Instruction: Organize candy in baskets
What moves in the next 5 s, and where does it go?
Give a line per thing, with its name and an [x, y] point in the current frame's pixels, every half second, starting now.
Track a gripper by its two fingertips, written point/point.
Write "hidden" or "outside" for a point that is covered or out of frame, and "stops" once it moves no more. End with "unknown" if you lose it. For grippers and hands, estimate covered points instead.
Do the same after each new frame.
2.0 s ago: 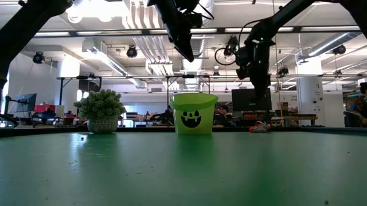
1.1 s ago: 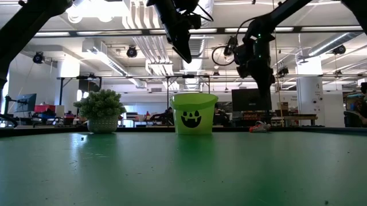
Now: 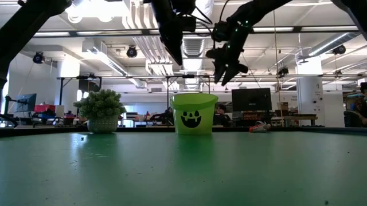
robot's left gripper: [181, 64]/[181, 63] [172, 64]/[171, 62] [169, 65]/[167, 64] [168, 65]/[166, 64] [168, 65]/[166, 64] [167, 67]/[165, 66] [168, 67]/[167, 66] [169, 67]/[167, 66] [168, 67]/[167, 66] [164, 68]/[163, 68] [164, 69]/[162, 68]
robot's right gripper: [216, 83]/[222, 85] [211, 95]/[218, 96] [212, 95]/[219, 96] [242, 82]/[246, 82] [253, 81]/[256, 82] [254, 89]/[255, 90] [261, 94]/[262, 94] [260, 100]/[262, 101] [250, 100]/[254, 102] [251, 104]/[256, 105] [263, 111]/[267, 111]

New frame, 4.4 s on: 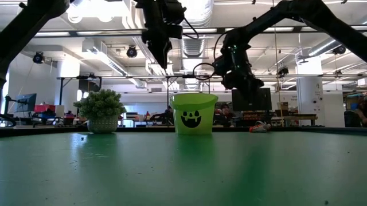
robot's left gripper: [165, 68]/[163, 67] [164, 69]/[162, 68] [164, 69]/[162, 68] [161, 69]/[159, 68] [157, 71]/[155, 69] stops
robot's right gripper: [249, 103]/[254, 104] [262, 110]/[266, 111] [255, 108]/[259, 108] [220, 107]/[229, 109] [205, 105]/[214, 107] [211, 116]/[220, 118] [203, 102]/[212, 103] [221, 90]/[229, 91] [236, 89]/[243, 90] [246, 89]/[250, 91] [241, 92]/[248, 94]

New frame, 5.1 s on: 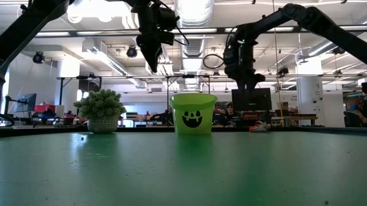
robot's left gripper: [155, 71]/[154, 70] [155, 71]/[154, 71] [155, 72]/[154, 71] [155, 72]/[154, 71] [155, 72]/[154, 71] [156, 71]/[155, 71] [156, 71]/[155, 71] [157, 71]/[156, 71] [157, 71]/[156, 71] [158, 71]/[158, 70] [162, 75]/[162, 75]
robot's right gripper: [242, 94]/[248, 96] [239, 96]/[245, 97] [245, 103]/[250, 104] [247, 108]/[253, 110] [251, 110]/[256, 111] [255, 113]/[261, 115] [261, 116]/[266, 118] [258, 113]/[262, 114] [250, 98]/[254, 99] stops

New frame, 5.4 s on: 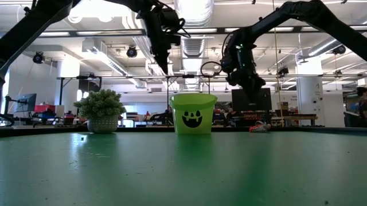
green jack-o'-lantern bucket: [193, 113] [193, 113] [182, 113] stops
robot's left gripper: [166, 72]/[167, 72] [167, 67]/[167, 68] [162, 68]/[163, 69] [161, 69]/[162, 69] [161, 69]/[161, 69] [160, 69]/[161, 70] [158, 70]/[159, 70] stops
robot's right gripper: [251, 101]/[255, 102] [233, 101]/[240, 104] [192, 95]/[200, 98] [203, 106]/[212, 108] [205, 110]/[213, 114] [216, 115]/[225, 117] [230, 119]/[240, 118] [229, 119]/[239, 118] [218, 116]/[227, 118] [209, 112]/[219, 114] [231, 86]/[241, 88]

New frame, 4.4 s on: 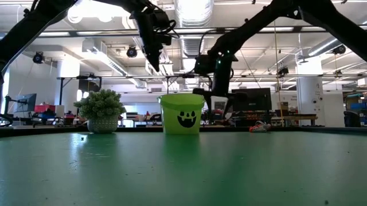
robot's right gripper: [212, 117]/[222, 118] [225, 87]/[235, 89] [235, 108]/[246, 107] [241, 115]/[252, 113] [245, 124]/[254, 121] [246, 127]/[253, 124] [246, 130]/[253, 128] [244, 128]/[252, 125] [247, 129]/[255, 126] [249, 128]/[253, 127] [251, 129]/[253, 128]

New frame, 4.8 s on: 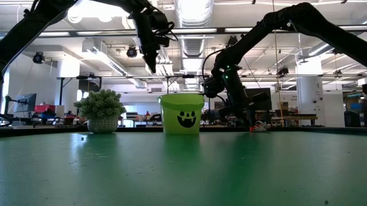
red and white wrapped candy: [259, 128] [254, 128] [250, 129] stops
robot's right gripper: [250, 129]/[253, 127] [252, 128]/[252, 128] [244, 128]/[244, 128] [230, 122]/[230, 122] [233, 117]/[234, 116] [236, 116]/[241, 115] [241, 120]/[246, 119] [239, 121]/[245, 120] [240, 123]/[248, 120] [245, 132]/[253, 129] [248, 134]/[252, 133]

